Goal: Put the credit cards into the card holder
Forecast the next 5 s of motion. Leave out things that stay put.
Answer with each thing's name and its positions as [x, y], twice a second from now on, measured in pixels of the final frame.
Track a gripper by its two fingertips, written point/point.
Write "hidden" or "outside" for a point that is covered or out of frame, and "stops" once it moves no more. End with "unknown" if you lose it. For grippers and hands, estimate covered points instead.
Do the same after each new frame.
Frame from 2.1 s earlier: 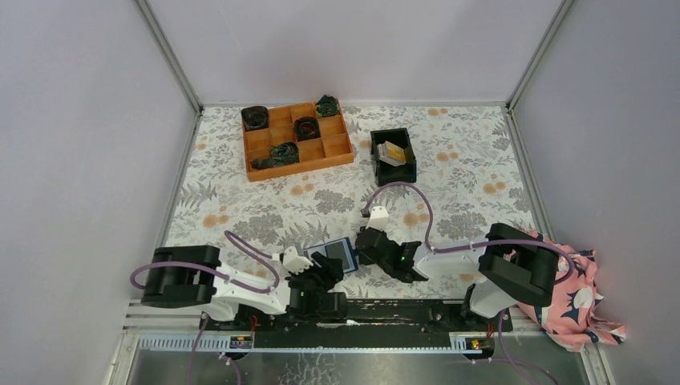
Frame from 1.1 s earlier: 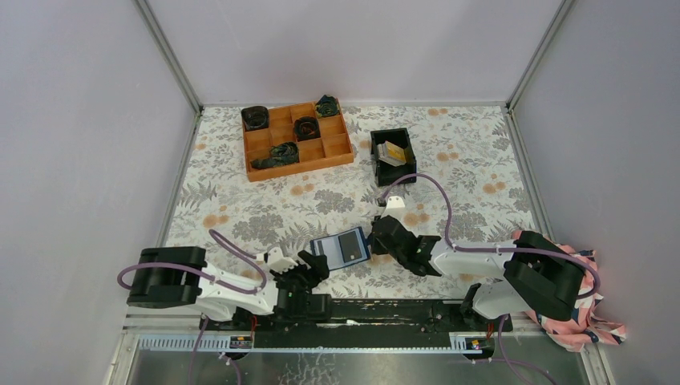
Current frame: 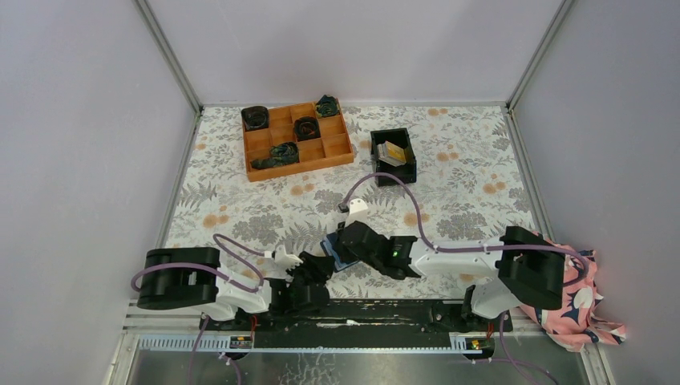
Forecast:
blue card holder: [340, 251] [340, 252] [339, 253] [339, 253] [339, 253] [338, 253] [342, 247] [353, 241] [373, 221] hidden hidden
robot's left gripper: [327, 262]/[333, 259] [325, 264]/[328, 262] [325, 264]/[327, 263] [325, 264]/[327, 262] [325, 264]/[326, 262] [322, 260]/[323, 259] [327, 254]/[327, 254] [333, 255]/[333, 255] [331, 258]/[331, 258] [321, 261]/[321, 261] [316, 261]/[316, 261]
robot's right gripper: [335, 245]/[335, 245] [325, 255]/[332, 252] [320, 260]/[331, 254] [334, 247]/[346, 242] [359, 243]/[370, 243] [343, 253]/[352, 254] [339, 252]/[347, 254] [349, 247]/[351, 248] [370, 222]/[374, 221] [367, 237]/[370, 235] [347, 250]/[355, 245]

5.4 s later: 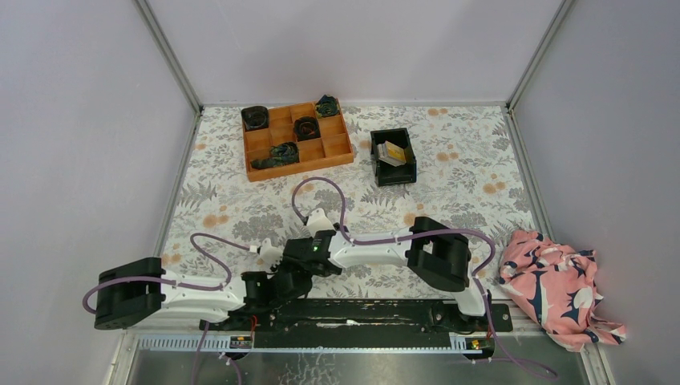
robot's left gripper: [314, 262]/[314, 262] [313, 264]/[313, 264] [309, 269]/[311, 269] [321, 257]/[323, 256] [318, 250]/[320, 249] [318, 249]/[320, 248] [318, 249]/[320, 248] [311, 251]/[314, 250] [307, 254]/[309, 252] [308, 254]/[311, 253] [318, 250]/[321, 248]
robot's right gripper: [339, 254]/[349, 248] [327, 258]/[344, 250] [318, 271]/[337, 260] [354, 241]/[374, 234] [355, 242]/[373, 237] [349, 253]/[366, 247] [348, 255]/[365, 250] [342, 251]/[359, 246] [338, 242]/[356, 237] [344, 238]/[362, 233] [350, 241]/[367, 236]

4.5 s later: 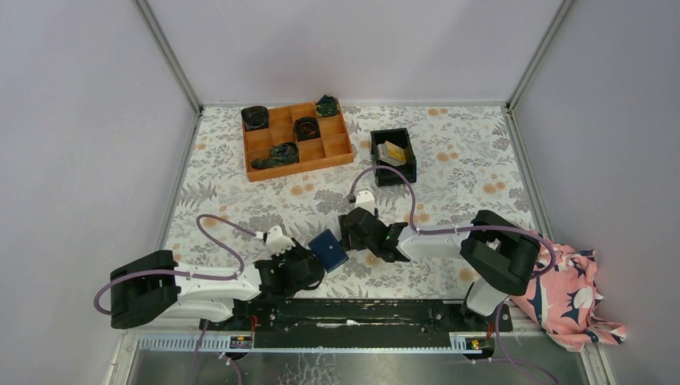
blue card holder: [328, 251] [331, 249] [338, 247] [341, 247] stops
robot's left gripper: [308, 254]/[311, 253] [318, 250]/[321, 248] [325, 248]/[328, 247] [328, 248]/[331, 246] stops

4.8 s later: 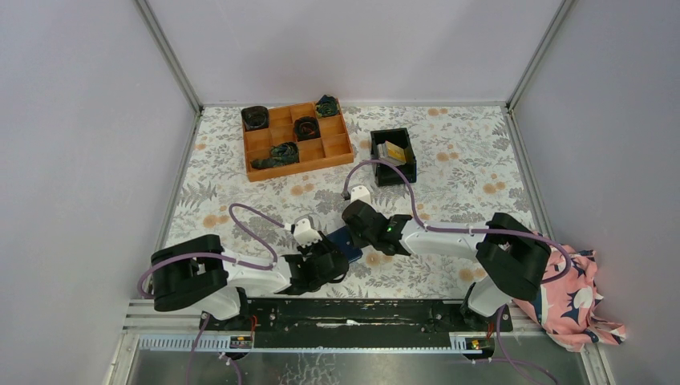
blue card holder: [344, 246] [344, 246] [344, 246] [345, 245] [346, 245] [346, 245] [351, 246] [357, 247] stops
robot's left gripper: [332, 247]/[335, 246] [332, 247]/[335, 246] [332, 247]/[335, 246] [332, 247]/[335, 246] [332, 247]/[335, 246] [334, 246]/[338, 245] [336, 247]/[339, 246] [349, 254]/[352, 253] stops
robot's right gripper: [351, 236]/[357, 233] [352, 235]/[356, 233] [352, 233]/[355, 232] [352, 235]/[356, 233] [354, 234]/[355, 234] [356, 234]/[356, 234] [357, 236]/[357, 236] [356, 236]/[356, 236] [357, 237]/[357, 237] [361, 238]/[361, 238] [364, 241]/[364, 241]

